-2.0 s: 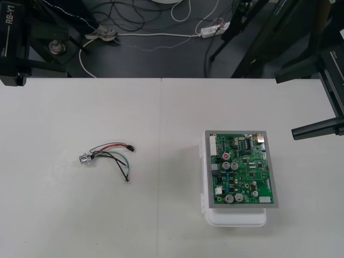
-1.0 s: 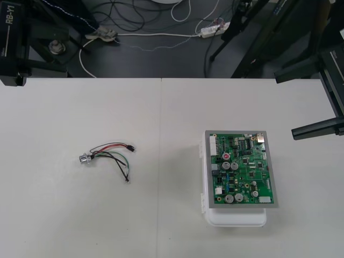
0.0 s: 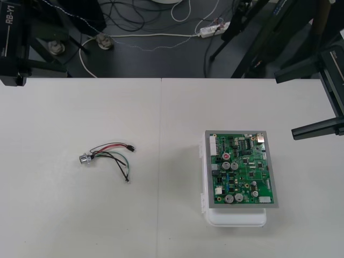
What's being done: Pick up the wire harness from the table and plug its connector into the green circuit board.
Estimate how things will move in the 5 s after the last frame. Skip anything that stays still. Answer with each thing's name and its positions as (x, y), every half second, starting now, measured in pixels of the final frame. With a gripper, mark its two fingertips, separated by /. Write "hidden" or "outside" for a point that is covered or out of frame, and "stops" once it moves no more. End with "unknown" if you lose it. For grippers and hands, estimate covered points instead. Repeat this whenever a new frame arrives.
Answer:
robot's left gripper: (65, 72)/(68, 41) (65, 72)/(68, 41) (65, 72)/(68, 41) (70, 84)/(73, 55) (68, 97)/(73, 68) (79, 125)/(85, 97) (69, 131)/(73, 103) (70, 159)/(71, 133) (73, 165)/(73, 142) (85, 164)/(84, 143) (87, 165)/(84, 146)
robot's right gripper: (291, 130)/(276, 80) (291, 130)/(276, 80) (291, 130)/(276, 80) (290, 136)/(274, 87) (305, 140)/(285, 92) outside/(322, 99) outside outside outside outside/(335, 99) (343, 152)/(328, 95)

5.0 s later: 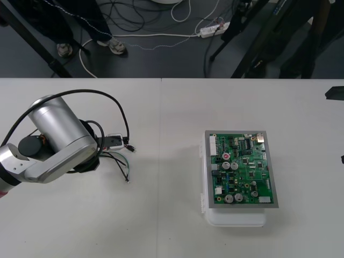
wire harness: (109, 158) (109, 158) (109, 158) (109, 158) (109, 158) (109, 157) (110, 152) (119, 129) (133, 98) (143, 83) (163, 86)
robot's left gripper: (87, 165)/(84, 146) (82, 168)/(80, 150) (88, 170)/(86, 152) (89, 170)/(86, 152) (87, 170)/(84, 153) (85, 165)/(83, 155) (86, 164)/(84, 154) (101, 143)/(98, 134) (111, 110)/(106, 99) (114, 98)/(107, 86) (145, 98)/(141, 82)
robot's right gripper: (343, 152)/(328, 95) (340, 153)/(326, 96) (340, 153)/(326, 96) (340, 153)/(326, 96) (340, 153)/(326, 96) (336, 153)/(322, 101) stops

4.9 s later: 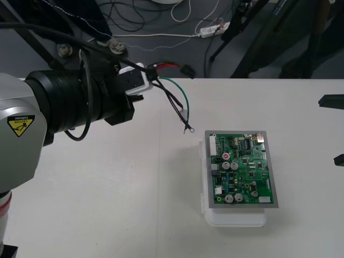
wire harness: (160, 87) (177, 81) (192, 77) (204, 75) (211, 76) (215, 77) stops
robot's left gripper: (139, 99)/(135, 83) (158, 93)/(152, 78) (167, 88)/(162, 72) (178, 82)/(173, 66) (183, 81)/(177, 65) (187, 82)/(182, 65) stops
robot's right gripper: (336, 153)/(322, 102) (333, 154)/(320, 106) (340, 156)/(320, 110) (322, 113)/(318, 79) (305, 101)/(307, 72) (290, 95)/(299, 68) (277, 93)/(288, 67) (243, 102)/(261, 75) (236, 85)/(253, 62) (235, 76)/(253, 54) (235, 76)/(253, 54)

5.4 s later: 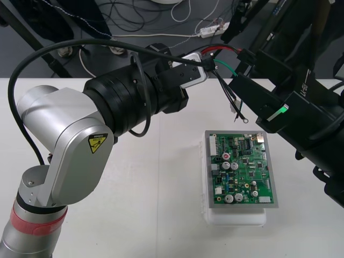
wire harness: (214, 74) (214, 74) (214, 74) (213, 76) (208, 81) (205, 88) (200, 94) (209, 101) (228, 115) (226, 135) (223, 128)
robot's left gripper: (188, 80)/(182, 64) (188, 80)/(182, 64) (188, 80)/(183, 64) (189, 80)/(183, 64) (189, 80)/(183, 64) (193, 91)/(179, 53) (187, 100)/(173, 57) (153, 92)/(137, 47) (121, 91)/(114, 50) (103, 55)/(111, 22) (120, 67)/(142, 41)
robot's right gripper: (234, 74)/(253, 51) (233, 71)/(252, 48) (231, 73)/(252, 49) (235, 69)/(243, 60) (232, 75)/(233, 73) (230, 78)/(231, 76) (230, 77)/(232, 75) (242, 79)/(243, 77) (271, 82)/(272, 79) (259, 111)/(259, 107) (254, 108)/(254, 104)

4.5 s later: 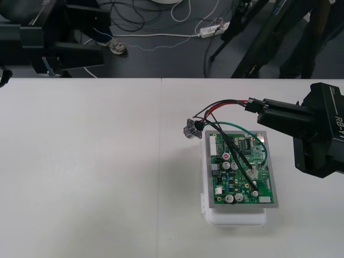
wire harness: (226, 135) (223, 128) (220, 120) (216, 116) (215, 115) (215, 113) (217, 110) (218, 108) (217, 109) (215, 109) (214, 110)
robot's left gripper: (103, 55)/(111, 22) (120, 67)/(142, 41) (163, 83)/(184, 48) (191, 95)/(214, 56) (198, 110)/(221, 61) (204, 127)/(230, 74) (208, 136)/(234, 84) (209, 135)/(235, 82) (213, 125)/(234, 84) (219, 113)/(232, 86) (227, 94)/(230, 88)
robot's right gripper: (259, 111)/(259, 107) (254, 108)/(254, 104) (256, 94)/(255, 89) (245, 96)/(244, 91) (243, 96)/(242, 91) (243, 88)/(242, 83) (243, 85)/(242, 81) (243, 85)/(243, 80) (243, 85)/(243, 80) (241, 87)/(241, 82) (241, 88)/(240, 83)

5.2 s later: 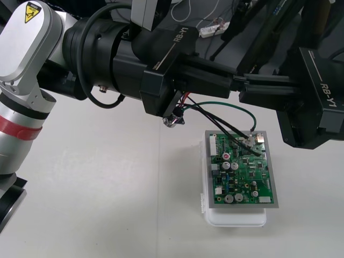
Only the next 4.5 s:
wire harness: (214, 110) (213, 112) (213, 113) (204, 113) (173, 119) (144, 123) (129, 131) (124, 144) (145, 152) (161, 159)
robot's left gripper: (227, 94)/(230, 88) (228, 95)/(230, 89) (228, 96)/(231, 90) (214, 97)/(216, 92) (176, 100)/(177, 95) (144, 111)/(144, 107) (126, 124)/(125, 119) (119, 137)/(119, 133) (144, 145)/(144, 141) (163, 159)/(164, 155)
robot's right gripper: (241, 88)/(241, 84) (241, 91)/(241, 86) (245, 114)/(238, 70) (239, 126)/(234, 81) (254, 157)/(245, 104) (277, 171)/(267, 122) (306, 185)/(290, 141) (304, 200)/(288, 162) (290, 180)/(278, 144) (288, 172)/(278, 137)

